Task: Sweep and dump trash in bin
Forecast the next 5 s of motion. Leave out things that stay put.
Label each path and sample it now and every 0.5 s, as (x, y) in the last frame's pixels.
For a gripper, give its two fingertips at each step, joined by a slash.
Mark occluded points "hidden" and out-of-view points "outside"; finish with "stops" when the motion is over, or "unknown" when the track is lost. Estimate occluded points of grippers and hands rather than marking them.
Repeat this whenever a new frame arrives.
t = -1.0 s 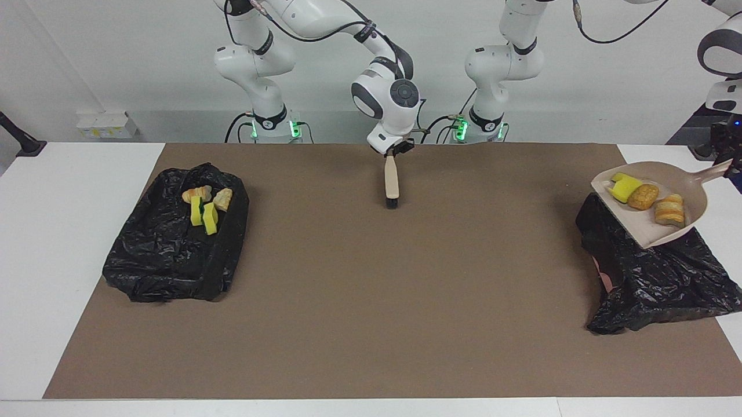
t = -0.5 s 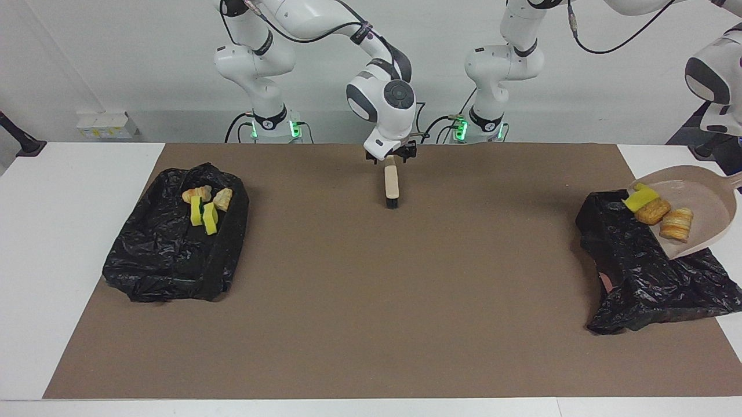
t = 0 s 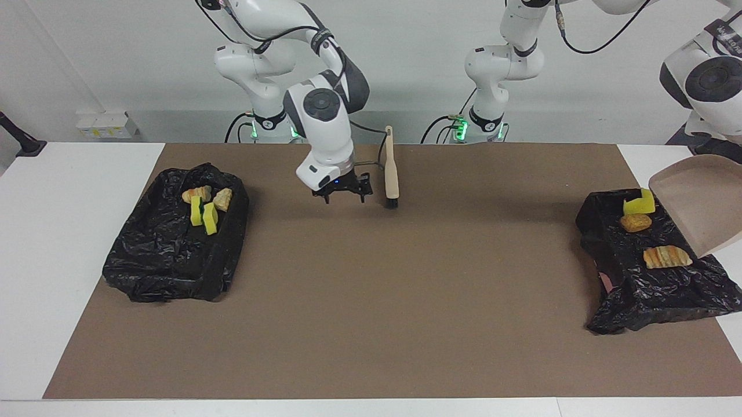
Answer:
beige dustpan: (703, 202) (637, 219) (539, 252) (475, 275) (428, 288) (410, 286) (404, 284) stops
robot's left gripper: outside (693, 165)/(705, 173) (562, 195)/(575, 201) (462, 223)/(474, 225) (414, 235)/(425, 235) (400, 235)/(411, 235) (395, 233)/(411, 234) (426, 222)/(460, 220) (517, 168)/(557, 169) (579, 121)/(623, 127) (585, 129)/(631, 135)
robot's right gripper: (329, 202)/(361, 201) (246, 216)/(283, 214) (171, 178)/(212, 178) (159, 138)/(202, 137) stops

